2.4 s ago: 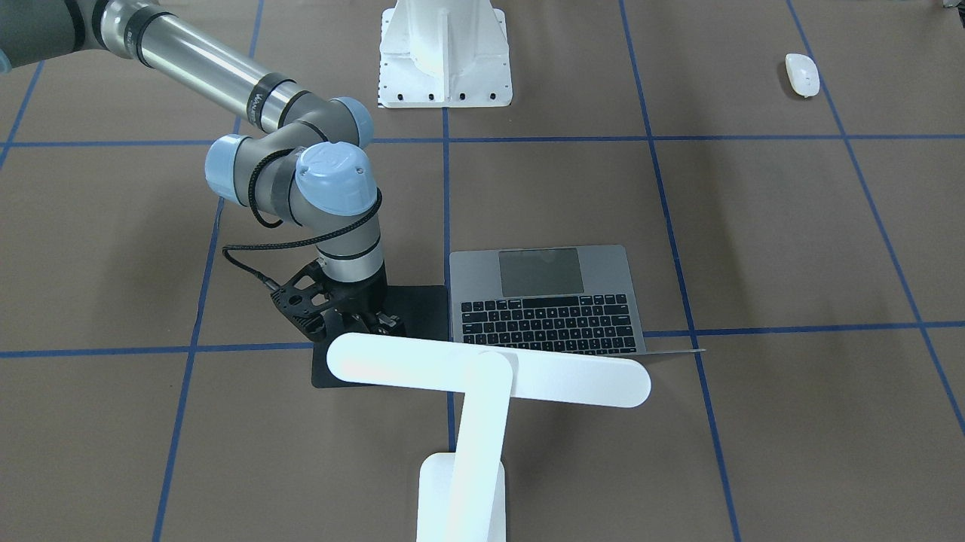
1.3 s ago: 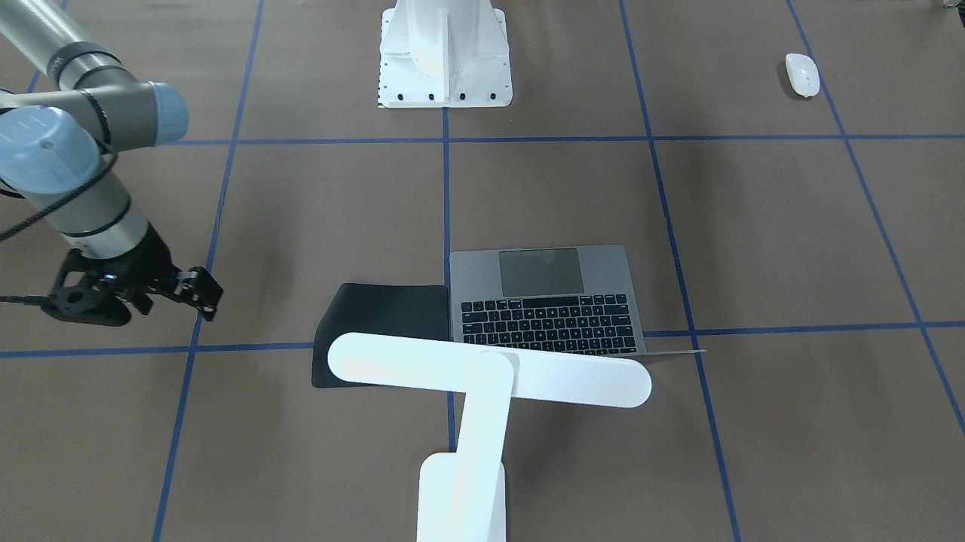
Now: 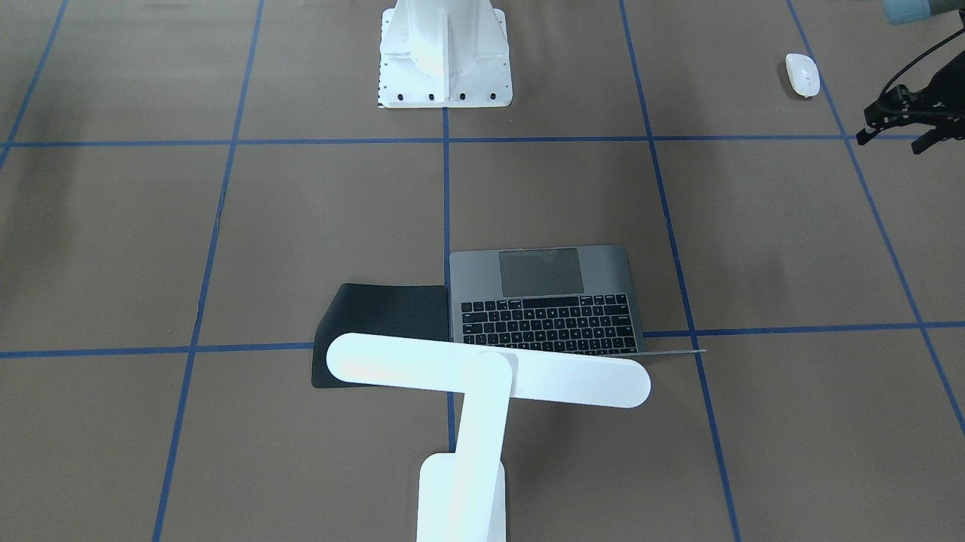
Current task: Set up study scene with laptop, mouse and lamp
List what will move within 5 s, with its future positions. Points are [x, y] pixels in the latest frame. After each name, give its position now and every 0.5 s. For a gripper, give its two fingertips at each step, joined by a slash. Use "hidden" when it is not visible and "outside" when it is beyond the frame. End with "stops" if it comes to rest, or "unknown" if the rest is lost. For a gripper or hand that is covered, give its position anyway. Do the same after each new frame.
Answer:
robot's left gripper: [913, 124]/[861, 119] [918, 77]/[869, 78] [892, 67]/[844, 69] [873, 64]/[826, 63] [868, 65]/[824, 61] [859, 62]/[817, 60] [837, 58]/[795, 58] [837, 56]/[795, 55] [832, 60]/[791, 58] [830, 65]/[788, 63] [826, 68]/[786, 65]

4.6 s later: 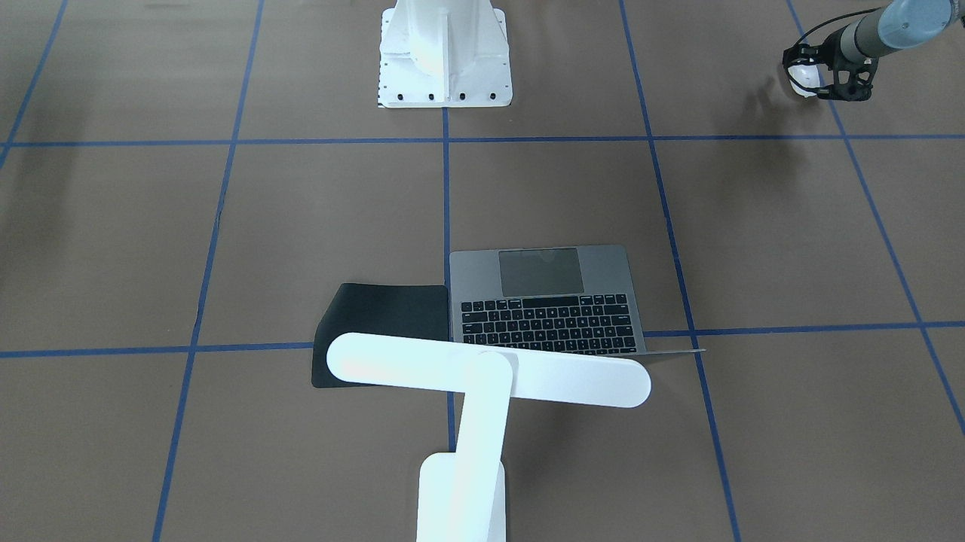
white computer mouse: [802, 75] [802, 75] [802, 75] [794, 74] [770, 71] [745, 68] [706, 86] [667, 107] [620, 130] [543, 165] [484, 214]
robot's left gripper: [829, 66]/[788, 64] [825, 68]/[786, 66] [818, 68]/[788, 66] [814, 68]/[787, 65] [794, 66]/[768, 62] [757, 63]/[733, 58] [731, 63]/[706, 57] [687, 91]/[662, 86] [634, 120]/[606, 116] [562, 150]/[530, 150] [500, 195]/[466, 197]

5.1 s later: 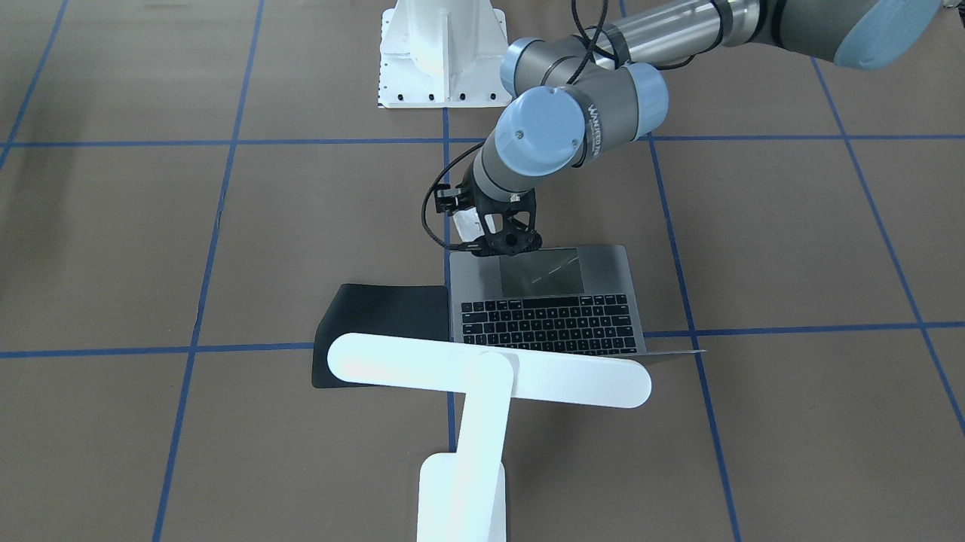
white computer mouse: [472, 226] [453, 258] [434, 291] [421, 316] [424, 325] [426, 335] hidden hidden hidden [427, 339] [427, 339]
robot's left gripper: [489, 206]/[453, 209] [455, 247]/[417, 252] [438, 285]/[400, 291] [435, 309]/[397, 317] [434, 316]/[396, 323] [436, 315]/[389, 324] [433, 307]/[375, 315] [482, 273]/[420, 275] [661, 245]/[596, 235] [876, 251]/[805, 234] outside/[948, 212]

